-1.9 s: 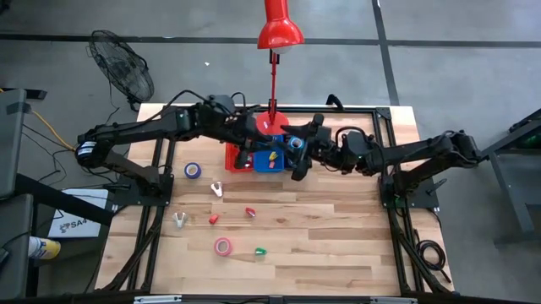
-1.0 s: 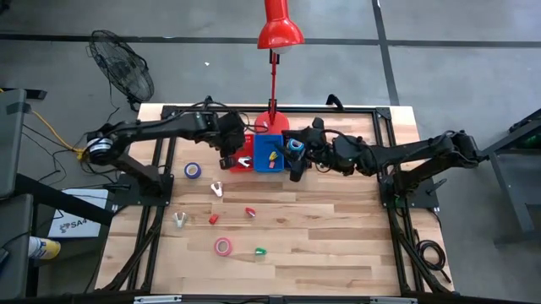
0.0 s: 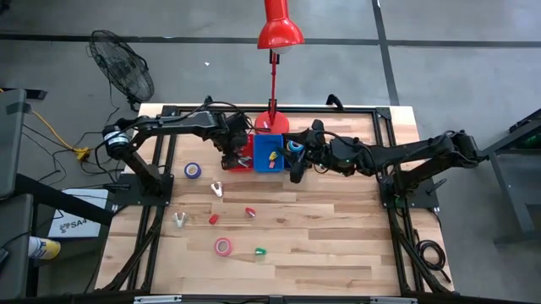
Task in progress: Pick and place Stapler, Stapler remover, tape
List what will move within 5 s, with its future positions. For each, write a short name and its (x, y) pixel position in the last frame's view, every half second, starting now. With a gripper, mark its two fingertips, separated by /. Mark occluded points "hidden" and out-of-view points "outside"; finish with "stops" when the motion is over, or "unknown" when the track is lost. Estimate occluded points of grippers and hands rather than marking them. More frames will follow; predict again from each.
dark blue tape roll: (193, 171) (193, 171) (193, 171) (193, 171) (193, 171) (193, 171) hidden hidden (215, 166) (223, 156) (231, 153)
robot's left gripper: (233, 148)/(234, 159) (234, 140)/(234, 152) (219, 145)/(219, 158) (199, 157)/(201, 169) (192, 166)/(195, 178) (191, 166)/(196, 177) (194, 169)/(198, 179) (197, 178)/(197, 179) (211, 177)/(211, 178) (225, 158)/(225, 160) (234, 156)/(233, 158)
robot's right gripper: (276, 146)/(282, 135) (287, 155)/(292, 145) (294, 166)/(299, 156) (294, 169)/(299, 159) (294, 168)/(299, 159) (294, 168)/(299, 158) (294, 169)/(299, 159) (294, 170)/(299, 160) (294, 169)/(299, 160) (291, 167)/(297, 157) (277, 162)/(282, 152)

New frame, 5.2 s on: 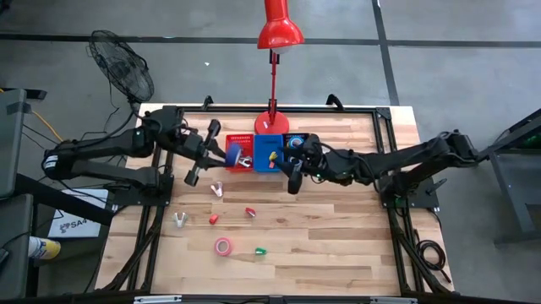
dark blue tape roll: (232, 155) (246, 162) (252, 162) (256, 161) (259, 161) (260, 161) (262, 160) (265, 158) (272, 156) (292, 149) (295, 147)
robot's left gripper: (235, 162)/(234, 165) (249, 170)/(248, 173) (255, 169)/(254, 171) (260, 167)/(259, 169) (262, 167)/(261, 169) (263, 168)/(262, 170) (263, 168)/(262, 171) (264, 165)/(262, 173) (261, 151)/(260, 167) (249, 137)/(251, 152) (246, 140)/(248, 155)
robot's right gripper: (273, 158)/(278, 149) (267, 152)/(272, 140) (267, 160)/(272, 147) (266, 157)/(271, 144) (266, 156)/(271, 143) (266, 153)/(268, 145) (266, 153)/(266, 152) (268, 151)/(268, 151) (278, 149)/(278, 149) (307, 145)/(307, 145) (304, 149)/(304, 149)

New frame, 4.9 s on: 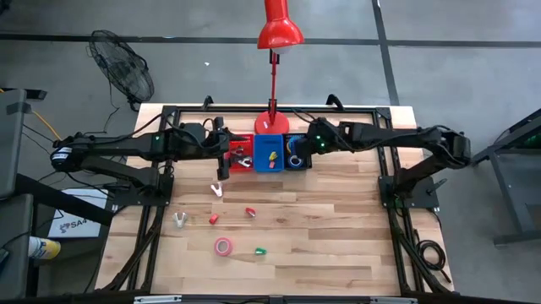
dark blue tape roll: (295, 147) (294, 150) (294, 155) stops
pinkish-red mini stapler: (250, 212) (250, 212) (250, 212) (250, 212) (250, 212) (250, 212) (250, 212) (250, 212) (250, 212) hidden (261, 188)
robot's left gripper: (247, 139)/(249, 154) (246, 140)/(248, 155) (245, 141)/(247, 156) (244, 142)/(246, 157) (231, 153)/(230, 168) (236, 169)/(231, 183) (246, 195)/(236, 205) (253, 203)/(243, 212) (253, 206)/(244, 214) (252, 210)/(249, 212) (258, 195)/(257, 197)
robot's right gripper: (304, 146)/(304, 146) (304, 155)/(304, 155) (302, 158)/(302, 158) (300, 157)/(305, 157) (298, 152)/(305, 150) (298, 158)/(304, 155) (296, 170)/(302, 166) (304, 167)/(310, 162) (308, 166)/(313, 161) stops

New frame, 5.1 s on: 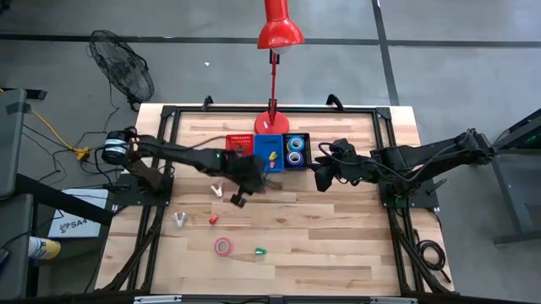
pinkish-red mini stapler: (261, 188) (263, 173) (265, 158) (265, 153) (263, 163) stops
robot's left gripper: (263, 186)/(262, 189) (266, 150)/(266, 153) (265, 150)/(265, 152) (265, 152)/(265, 156) (263, 152)/(264, 159) (235, 172)/(232, 179) (222, 187)/(220, 195) (215, 207)/(214, 216) (208, 223)/(209, 232) (213, 233)/(216, 241) (220, 231)/(223, 238)
robot's right gripper: (309, 165)/(314, 160) (309, 164)/(314, 160) (310, 161)/(315, 156) (309, 162)/(315, 157) (309, 162)/(315, 157) (309, 165)/(314, 160) (309, 168)/(314, 163) (310, 181)/(314, 175) (313, 196)/(316, 188) (315, 204)/(318, 196) (316, 205)/(318, 197)

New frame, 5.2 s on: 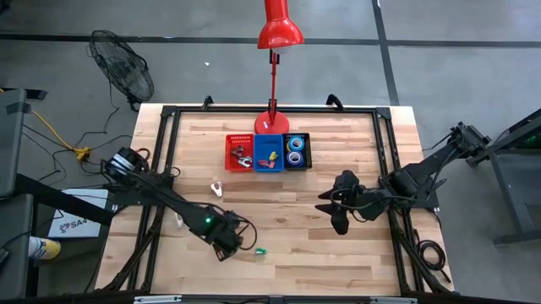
pink tape roll: hidden hidden hidden hidden hidden (281, 219) (288, 215) (291, 214) (297, 206) hidden hidden
robot's left gripper: (219, 231)/(223, 239) (217, 230)/(223, 243) (215, 235)/(219, 243) (229, 234)/(229, 236) (264, 211)/(264, 213) (280, 208)/(280, 210) (291, 200)/(291, 203) (292, 199)/(292, 202) (278, 179)/(281, 196) (238, 157)/(242, 174) (222, 145)/(225, 160)
robot's right gripper: (316, 206)/(318, 198) (316, 207)/(318, 199) (316, 207)/(318, 199) (315, 207)/(317, 199) (292, 225)/(292, 215) (287, 234)/(286, 223) (286, 234)/(284, 222) (285, 229)/(285, 227) (290, 222)/(290, 221) (286, 179)/(287, 178) (294, 148)/(295, 148)

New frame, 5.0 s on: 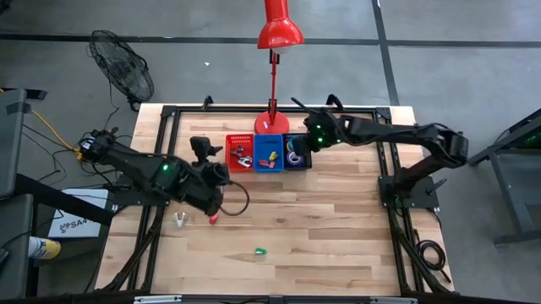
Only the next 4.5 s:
robot's left gripper: (222, 145)/(225, 160) (218, 134)/(218, 149) (218, 134)/(218, 148) (218, 134)/(218, 149) (218, 136)/(218, 150) (218, 137)/(217, 152) (218, 137)/(217, 152) (218, 138)/(217, 153) (217, 138)/(216, 153) (215, 144)/(215, 159)

